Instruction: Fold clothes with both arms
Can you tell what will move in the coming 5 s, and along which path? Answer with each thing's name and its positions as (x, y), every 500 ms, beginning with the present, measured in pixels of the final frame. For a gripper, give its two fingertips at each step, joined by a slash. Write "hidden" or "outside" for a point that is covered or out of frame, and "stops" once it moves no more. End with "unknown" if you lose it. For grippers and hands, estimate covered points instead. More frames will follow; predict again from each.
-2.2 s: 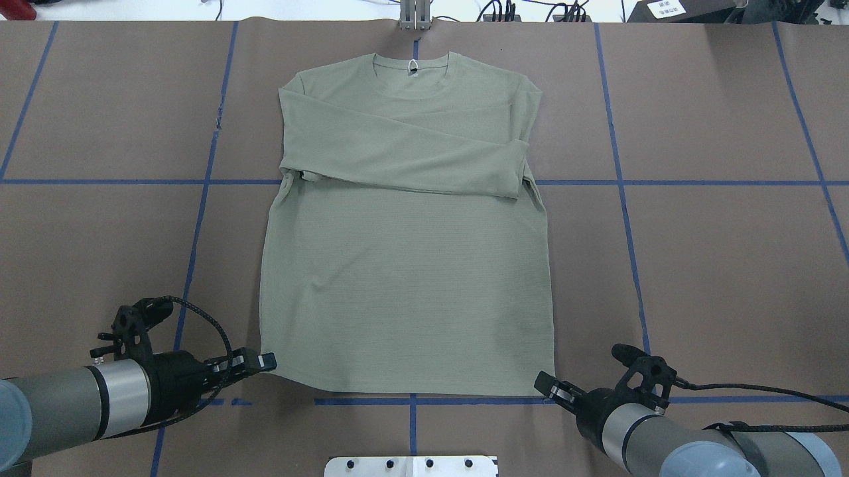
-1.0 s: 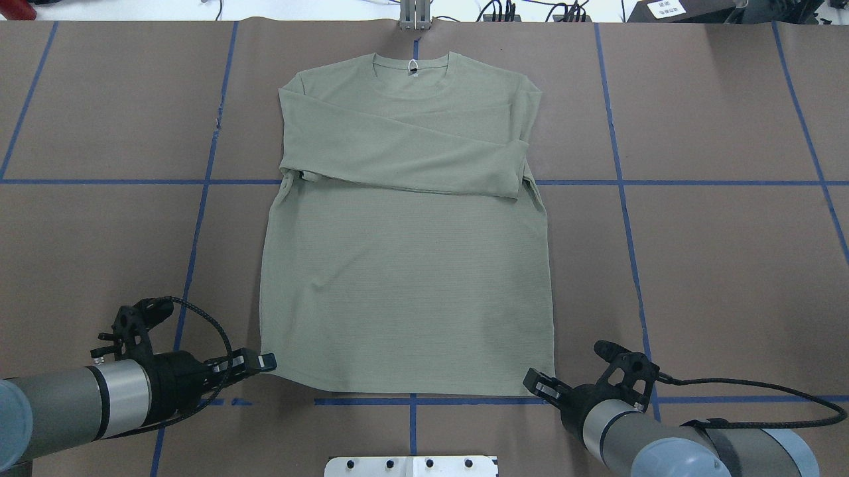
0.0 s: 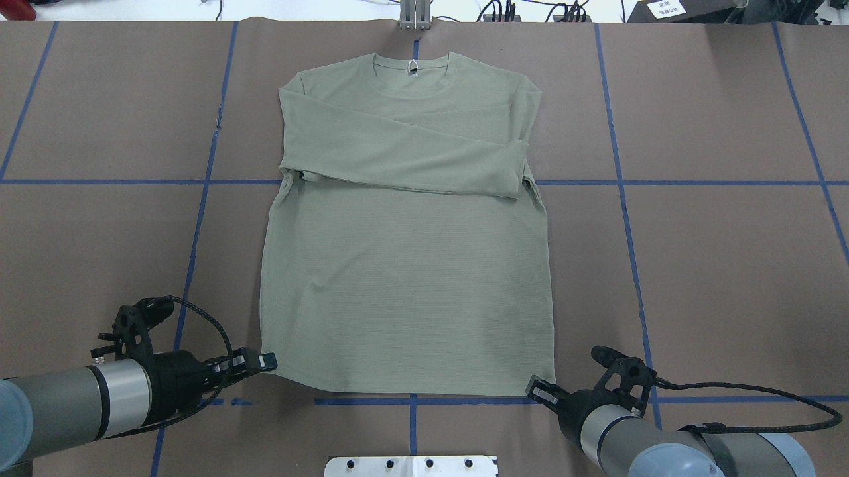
sage green long-sleeve shirt: (409, 231) (409, 231) (413, 270) (408, 270) (403, 255) (400, 239) (396, 223) stops
robot's left gripper: (275, 360)/(276, 359) (275, 361)/(277, 360) (267, 401)/(269, 400) (256, 396)/(259, 395) (285, 236)/(288, 235) (241, 139)/(243, 138) (246, 131)/(249, 131) (262, 159)/(264, 159) (265, 164)/(274, 164) (227, 205)/(273, 206) (252, 266)/(292, 255)
robot's right gripper: (531, 380)/(555, 391) (544, 377)/(546, 377) (585, 378)/(587, 379) (600, 344)/(603, 345) (567, 220)/(570, 220) (531, 152)/(533, 152) (517, 125)/(519, 125) (527, 121)/(528, 121) (518, 122)/(537, 123) (503, 111)/(551, 112) (505, 112)/(553, 113)

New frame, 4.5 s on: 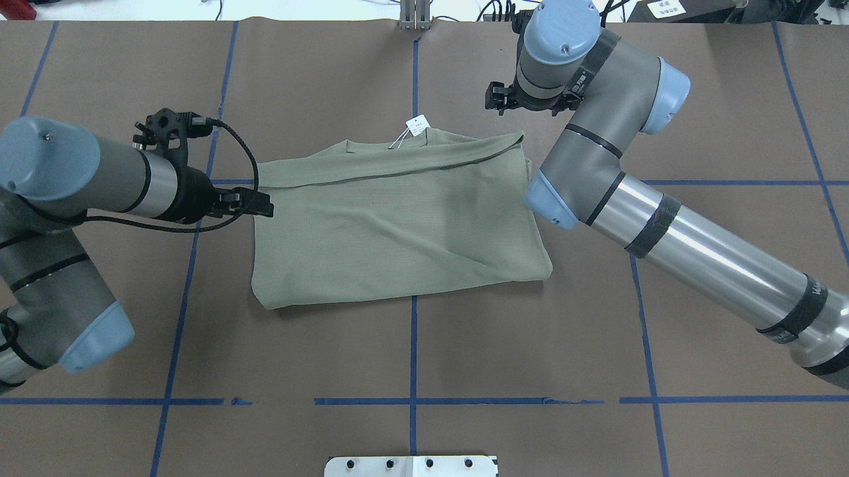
sage green long-sleeve shirt: (397, 220) (397, 220) (397, 220) (397, 220) (397, 220) (397, 220) (394, 220) (370, 211) (330, 190) (302, 169) (300, 167)
robot's left gripper: (228, 211)/(274, 211) (254, 267)/(292, 257) (257, 275)/(286, 265) (256, 285)/(285, 275) (257, 292)/(285, 282) (268, 300)/(288, 293) (275, 298)/(276, 297) (219, 246)/(221, 246) (196, 143)/(197, 143) (200, 73)/(202, 74) (176, 66)/(205, 77)
robot's right gripper: (503, 111)/(551, 112) (505, 112)/(554, 113) (507, 114)/(555, 115) (508, 115)/(556, 116) (509, 115)/(557, 116) (510, 115)/(557, 116) (510, 115)/(558, 116) (509, 116)/(557, 117) (509, 115)/(557, 117) (504, 113)/(552, 115) (447, 109)/(494, 118)

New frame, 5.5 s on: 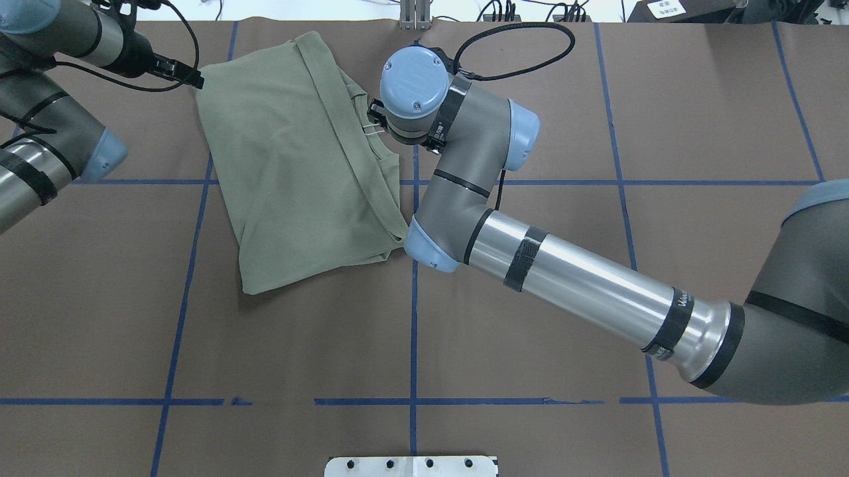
sage green long-sleeve shirt: (300, 167) (300, 167) (300, 167) (300, 167) (300, 167) (300, 167) (300, 167) (300, 167) (309, 172) (339, 188) (382, 217)
robot's right gripper: (389, 129)/(428, 146) (381, 151)/(416, 166) (376, 157)/(408, 169) (377, 162)/(407, 172) (379, 164)/(405, 173) (380, 165)/(403, 172) (381, 166)/(402, 173) (387, 169)/(395, 171) (388, 171)/(389, 171) (432, 203)/(433, 203) (479, 251)/(480, 251)

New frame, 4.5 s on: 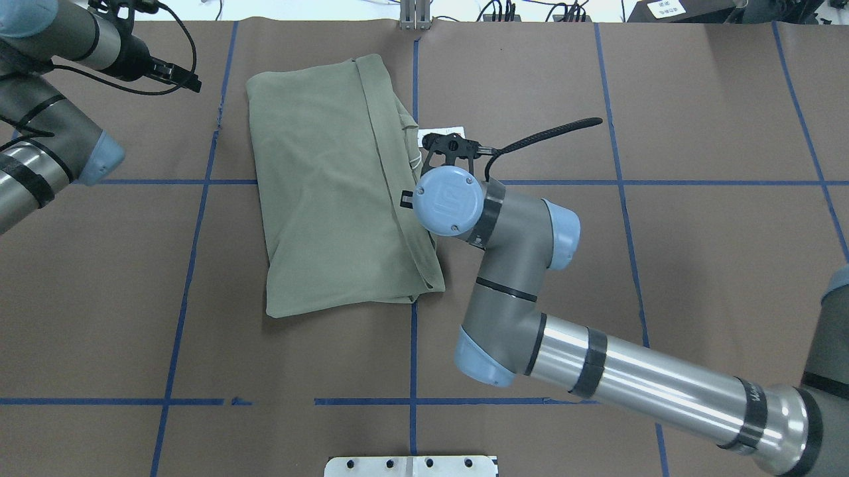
sage green long-sleeve shirt: (341, 189) (386, 220) (393, 227) stops
robot's left gripper: (161, 76)/(200, 88) (161, 75)/(201, 88) (164, 71)/(204, 84) (192, 112)/(232, 113) (244, 237)/(284, 227) (280, 318)/(315, 298) (297, 342)/(330, 320) (308, 341)/(333, 323) (313, 341)/(333, 327) (332, 342)/(334, 341) (334, 342)/(335, 341)
robot's right gripper: (437, 208)/(438, 208) (481, 254)/(482, 254) (478, 273)/(493, 274) (460, 252)/(509, 259) (456, 251)/(505, 264) (456, 251)/(504, 264) (455, 251)/(503, 265) (454, 251)/(503, 265) (456, 255)/(504, 270) (456, 268)/(502, 292) (440, 290)/(481, 320)

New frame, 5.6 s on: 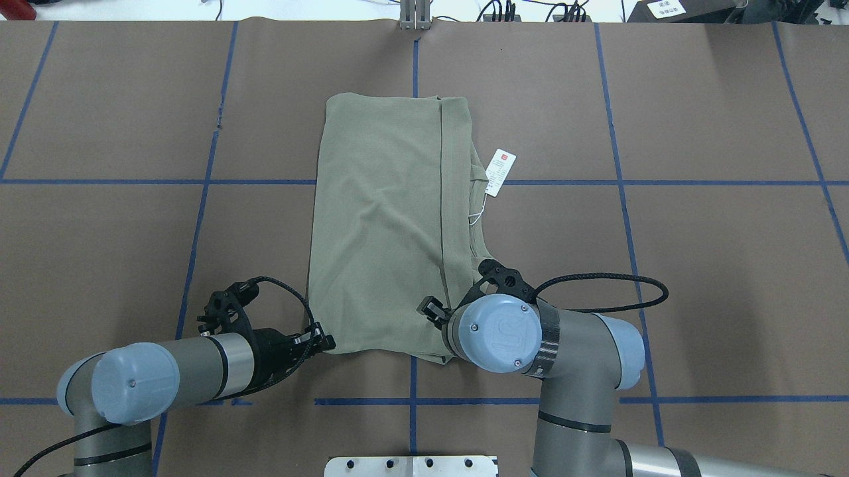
sage green long-sleeve shirt: (394, 228) (394, 228) (394, 228) (394, 228) (394, 228) (394, 228) (395, 261) (394, 270) (392, 261) (389, 252) (387, 246)
robot's left gripper: (333, 342)/(334, 341) (332, 343)/(334, 342) (332, 343)/(334, 342) (332, 343)/(334, 342) (332, 343)/(334, 342) (333, 343)/(335, 342) (337, 360)/(339, 359) (331, 382)/(333, 381) (332, 256)/(334, 255) (308, 193)/(310, 193) (304, 188)/(306, 188)
robot's right gripper: (434, 317)/(474, 346) (434, 320)/(472, 348) (436, 319)/(467, 344) (436, 318)/(464, 344) (440, 323)/(457, 338) (446, 328)/(450, 331) (451, 329)/(456, 334) (468, 336)/(474, 341) (453, 250)/(458, 253) (436, 203)/(441, 206) (430, 194)/(434, 197)

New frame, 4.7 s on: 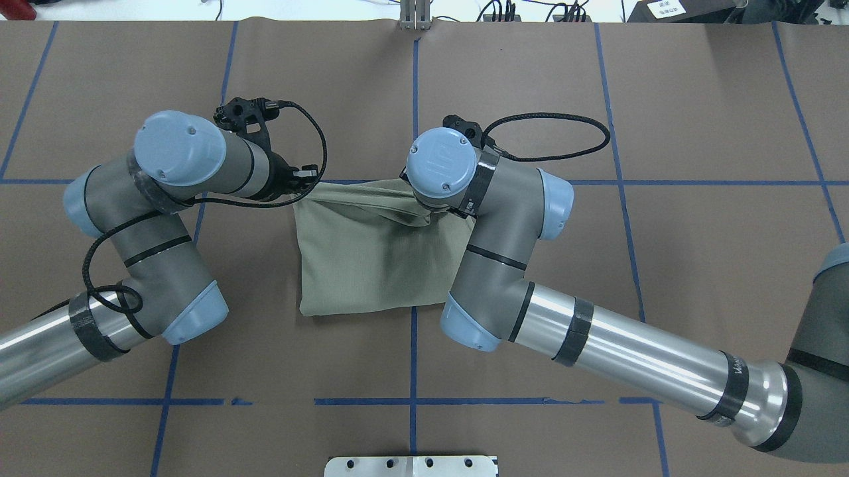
sage green long-sleeve shirt: (387, 248) (387, 245) (387, 245) (387, 245) (389, 242) (391, 234) (394, 226) stops
robot's left gripper: (304, 189)/(306, 189) (305, 188)/(309, 187) (274, 170)/(316, 171) (259, 163)/(304, 165) (258, 164)/(303, 165) (259, 164)/(304, 165) (259, 164)/(304, 165) (256, 160)/(301, 162) (136, 111)/(186, 123) outside outside
robot's right gripper: (433, 197)/(437, 200) (429, 192)/(435, 196) (391, 172)/(431, 190) (372, 232)/(420, 243) (393, 223)/(439, 229) (443, 166)/(487, 168) (472, 107)/(518, 108) (464, 86)/(512, 92) (580, 40)/(635, 37) (779, 28)/(833, 12) outside

